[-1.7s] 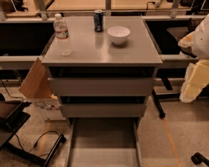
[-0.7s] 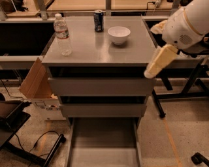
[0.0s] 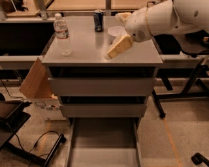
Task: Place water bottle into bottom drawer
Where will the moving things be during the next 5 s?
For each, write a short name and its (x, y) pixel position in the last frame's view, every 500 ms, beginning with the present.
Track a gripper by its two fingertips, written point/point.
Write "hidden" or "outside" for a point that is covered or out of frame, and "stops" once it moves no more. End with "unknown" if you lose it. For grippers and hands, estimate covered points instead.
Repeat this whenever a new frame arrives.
robot gripper with yellow fingers: (106, 57)/(116, 16) (98, 55)/(110, 19) (87, 51)/(101, 20) (74, 45)/(92, 20) (61, 40)/(82, 21) (55, 38)/(77, 18) (50, 38)/(72, 18) (49, 36)/(64, 22) (50, 34)/(56, 27) stops

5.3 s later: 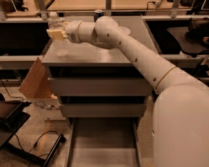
clear plastic water bottle: (58, 35) (59, 40) (68, 52) (82, 66) (96, 81) (95, 91) (94, 100) (94, 116) (93, 124) (92, 125) (91, 129)
robot gripper with yellow fingers: (48, 32)/(54, 25) (46, 38)/(55, 28) (55, 50)/(64, 39) (69, 66)/(78, 53) (83, 82)/(92, 67) (83, 92)/(92, 77) (83, 102)/(92, 87) (84, 117)/(92, 104) (84, 125)/(90, 112) (83, 127)/(89, 114) (83, 130)/(88, 118)

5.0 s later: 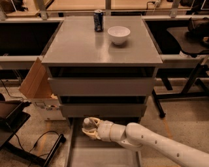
clear plastic water bottle: (91, 129) (90, 133) (90, 138) (91, 137) (90, 138) (93, 138) (96, 137) (97, 138) stops
robot gripper with yellow fingers: (83, 130)/(88, 118) (83, 135)/(88, 124) (84, 139)/(88, 129) (84, 138)/(88, 128) (84, 139)/(88, 129) (87, 139)/(91, 130) (90, 139)/(94, 130) (91, 141)/(95, 132) (92, 141)/(96, 132) (92, 144)/(96, 131) (93, 152)/(98, 128)

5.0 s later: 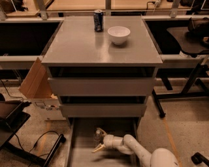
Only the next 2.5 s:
clear plastic water bottle: (98, 137) (97, 143) (97, 150) (99, 152) (104, 144) (106, 142)
robot gripper with yellow fingers: (93, 152)/(98, 128) (93, 153)/(99, 127) (96, 157)/(101, 129) (104, 160)/(107, 131) (111, 160)/(113, 130) (115, 159)/(117, 129)

